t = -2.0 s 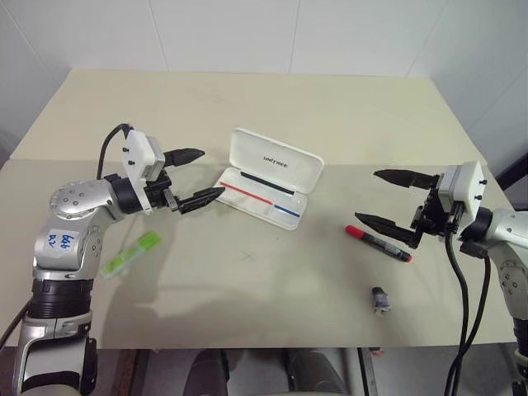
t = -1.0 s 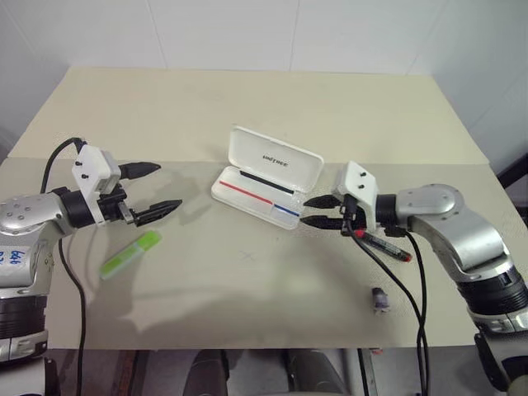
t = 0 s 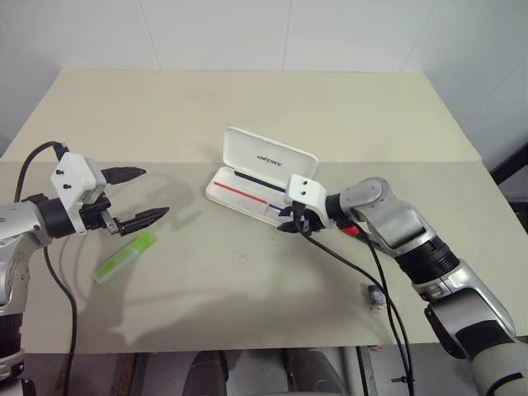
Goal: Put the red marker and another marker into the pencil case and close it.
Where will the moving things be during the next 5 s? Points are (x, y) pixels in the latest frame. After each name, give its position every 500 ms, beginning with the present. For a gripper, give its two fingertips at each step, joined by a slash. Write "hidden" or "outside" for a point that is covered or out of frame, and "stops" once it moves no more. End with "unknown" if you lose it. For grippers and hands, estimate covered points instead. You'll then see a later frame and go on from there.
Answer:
white pencil case: (266, 178) (253, 178) (266, 213) (266, 230) (271, 228) stops
red and black marker: (373, 242) (373, 242) (373, 242) (373, 242) hidden (373, 242) (373, 242) (372, 240) (370, 238) (366, 230) (321, 230)
left gripper: (147, 171)/(170, 208) (144, 167)/(169, 205) (153, 167)/(177, 205) (164, 183)/(186, 220) (165, 181)/(187, 218) (168, 181)/(190, 219) (213, 203)/(219, 250) (221, 213)/(223, 261) (217, 214)/(220, 261) (192, 210)/(200, 254) (175, 217)/(188, 259)
right gripper: (278, 215)/(276, 228) (277, 220)/(276, 228) (307, 247)/(305, 253) (307, 263)/(306, 269) (292, 252)/(294, 269) (307, 223)/(308, 253) (381, 222)/(370, 252) (385, 230)/(374, 251) (371, 233)/(365, 242) (368, 224)/(365, 237) (318, 221)/(317, 239)

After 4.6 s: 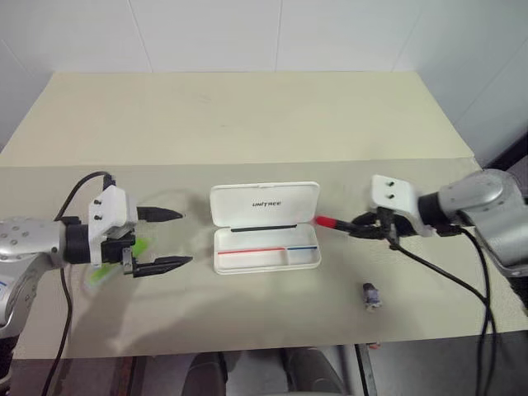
red and black marker: (351, 228) (313, 231) (275, 234) (267, 234) stops
green highlighter: (122, 259) (122, 259) (122, 259) (122, 259) (122, 259) (122, 259) (122, 259) (123, 256) (162, 242) (220, 241) (253, 243)
left gripper: (183, 216)/(193, 258) (173, 218)/(186, 259) (164, 219)/(180, 260) (160, 220)/(176, 261) (156, 224)/(172, 263) (97, 247)/(118, 279) (89, 264)/(109, 296) (101, 261)/(111, 275) (141, 244)/(147, 260) (199, 238)/(199, 257) (233, 238)/(232, 256)
right gripper: (351, 222)/(348, 234) (310, 221)/(310, 240) (268, 220)/(271, 246) (272, 205)/(275, 245) (295, 188)/(295, 238) (346, 181)/(342, 225) (342, 187)/(337, 231) (348, 189)/(341, 232) (358, 191)/(348, 233) (373, 201)/(361, 241) (381, 208)/(366, 249)

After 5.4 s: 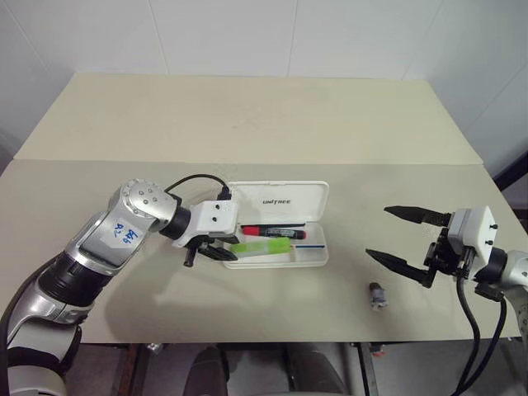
green highlighter: (260, 247) (260, 251) (262, 259) stops
small purple-grey eraser: (376, 297) (376, 297) (376, 297) (376, 297) (376, 297) (376, 297) (376, 297) (377, 298) (380, 299) (375, 293) (351, 243)
left gripper: (240, 242)/(238, 259) (244, 241)/(242, 262) (253, 225)/(250, 265) (256, 215)/(252, 256) (256, 212)/(253, 256) (257, 211)/(254, 257) (247, 214)/(246, 259) (244, 213)/(245, 258) (245, 211)/(246, 257) (243, 208)/(245, 253) (230, 205)/(233, 249)
right gripper: (384, 209)/(365, 250) (384, 208)/(363, 248) (384, 205)/(362, 246) (405, 227)/(382, 261) (432, 252)/(405, 280) (419, 285)/(393, 305) (397, 292)/(366, 303) (385, 288)/(357, 296) (378, 296)/(362, 304) (374, 290)/(368, 296) (351, 235)/(345, 246)

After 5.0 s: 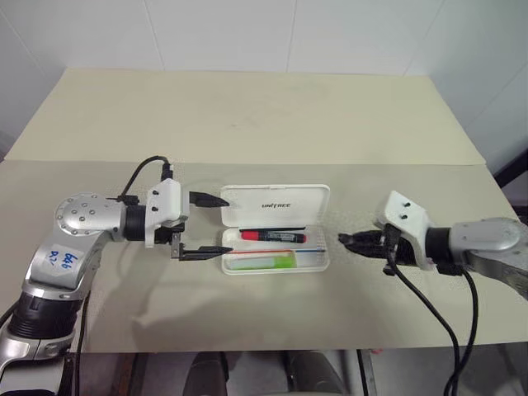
small purple-grey eraser: (351, 243) (324, 249) (307, 248) (312, 251) (308, 257) stops
left gripper: (230, 205)/(233, 249) (218, 208)/(225, 251) (217, 207)/(225, 250) (217, 205)/(226, 248) (217, 204)/(226, 246) (222, 196)/(232, 237) (227, 191)/(236, 230) (222, 196)/(227, 216) (209, 182)/(210, 186) (217, 172)/(219, 175) (238, 196)/(238, 200)
right gripper: (351, 235)/(345, 246) (323, 241)/(320, 254) (306, 239)/(304, 252) (311, 242)/(309, 255) (301, 229)/(306, 266) (318, 201)/(313, 243) (342, 192)/(330, 234) (342, 182)/(331, 228) (338, 174)/(326, 219) stops

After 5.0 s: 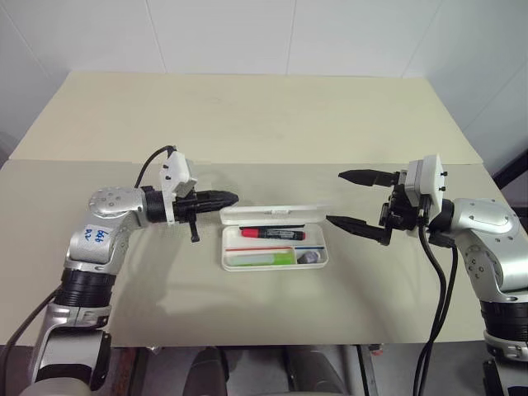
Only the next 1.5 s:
left gripper: (238, 196)/(238, 200) (257, 247)/(258, 250) (255, 230)/(257, 237) (207, 183)/(216, 204)
right gripper: (338, 174)/(325, 217) (336, 187)/(326, 230) (337, 186)/(327, 228) (343, 182)/(333, 224)

